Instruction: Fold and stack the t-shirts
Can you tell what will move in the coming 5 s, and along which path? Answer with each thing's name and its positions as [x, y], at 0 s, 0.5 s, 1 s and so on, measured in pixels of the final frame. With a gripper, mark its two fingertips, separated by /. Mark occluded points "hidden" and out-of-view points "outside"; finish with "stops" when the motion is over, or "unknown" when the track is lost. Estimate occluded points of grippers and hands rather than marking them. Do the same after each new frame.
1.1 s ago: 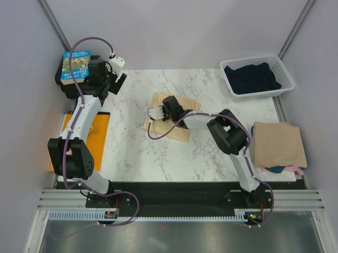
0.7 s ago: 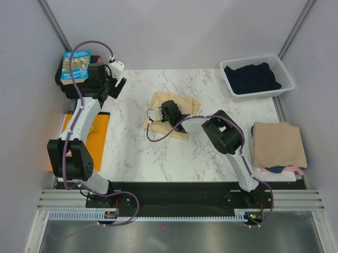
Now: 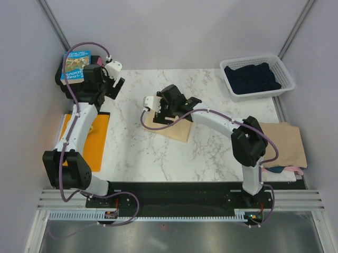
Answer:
cream yellow t-shirt: [172, 117] [173, 116] [173, 116] [173, 116] [174, 120] [187, 117] [214, 103] [222, 110] [229, 117] [248, 114] [266, 110]
robot's left gripper: [97, 79]/[114, 88] [95, 81]/[113, 90] [95, 80]/[112, 89] [95, 77]/[111, 87] [90, 75]/[107, 84] [93, 74]/[110, 84] [94, 74]/[111, 84] [94, 73]/[111, 82] [96, 67]/[114, 78] [101, 67]/[118, 78] [102, 67]/[118, 78]
robot's right gripper: [164, 120]/[166, 103] [167, 144]/[168, 128] [166, 138]/[169, 123] [167, 131]/[168, 125] [172, 134]/[172, 134] [189, 118]/[189, 118] [220, 89]/[220, 89] [232, 95]/[232, 95] [240, 105]/[240, 105] [256, 100]/[256, 100] [280, 102]/[280, 102]

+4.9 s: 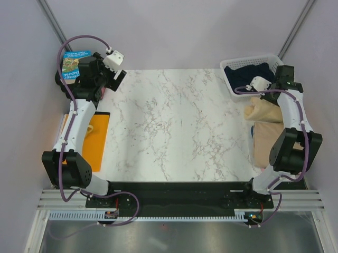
cream yellow t-shirt: [266, 110] [273, 112] [275, 115] [274, 117] [277, 132] [278, 139] [276, 141] [275, 142] stops
robot's left gripper: [102, 67]/[118, 78] [106, 66]/[122, 78] [110, 66]/[126, 78] [112, 66]/[127, 79] stops
robot's right gripper: [279, 101]/[279, 101] [295, 108]/[295, 108] [293, 113]/[293, 113] [297, 117]/[297, 117] [276, 160]/[276, 160] [275, 170]/[275, 154] [280, 153]/[285, 134] [282, 147]/[282, 147] [282, 158]/[282, 158] [276, 169]/[276, 169] [278, 138]/[286, 119]

